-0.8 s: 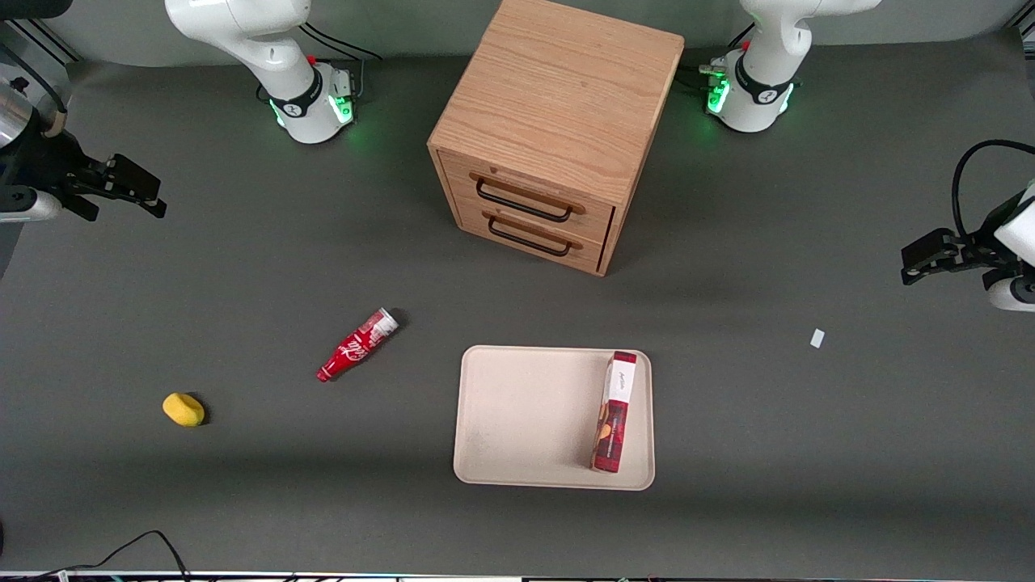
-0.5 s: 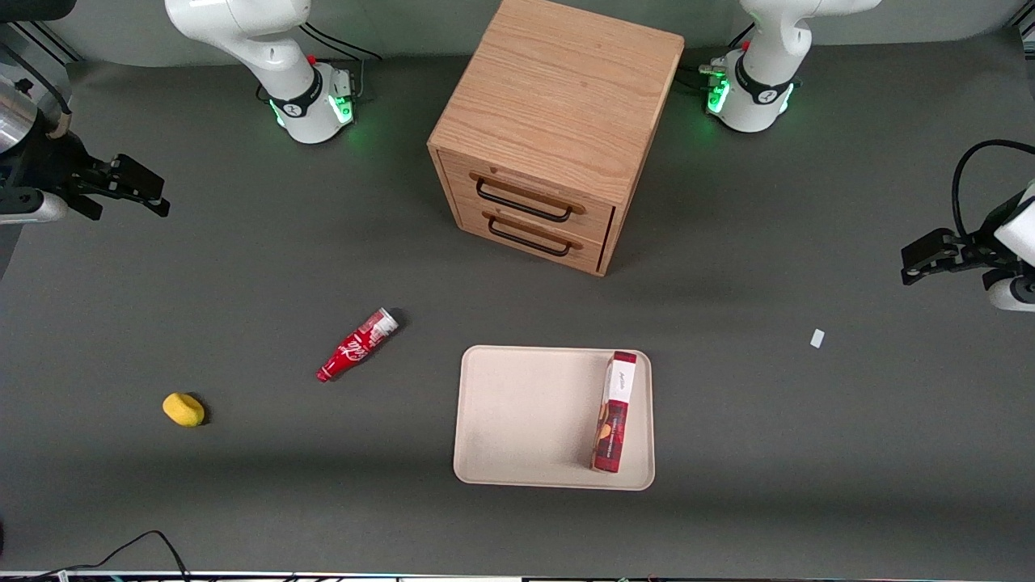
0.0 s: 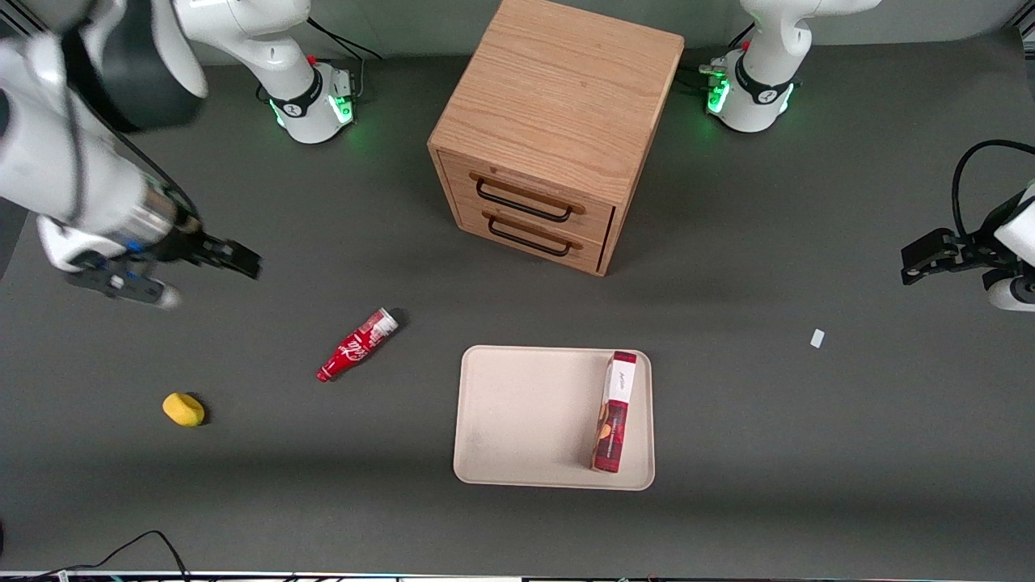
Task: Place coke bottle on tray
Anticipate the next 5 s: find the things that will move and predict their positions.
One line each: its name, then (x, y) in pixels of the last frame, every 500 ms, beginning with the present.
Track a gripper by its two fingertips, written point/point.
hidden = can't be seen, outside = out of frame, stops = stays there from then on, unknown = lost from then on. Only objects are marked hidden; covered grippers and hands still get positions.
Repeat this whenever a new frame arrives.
red coke bottle: (359, 344) (359, 344) (359, 344) (359, 344) (361, 353) (364, 362) (367, 371) (446, 395) (482, 405) (491, 406) (499, 406)
gripper: (200, 259)/(252, 271) (302, 307)/(339, 328) (342, 318)/(372, 343) (353, 327)/(380, 350) (358, 337)/(375, 352) (328, 355)/(352, 370) (347, 359)/(380, 361) (449, 395)/(478, 390) (469, 396)/(494, 392) (464, 400)/(501, 395) (459, 408)/(502, 402)

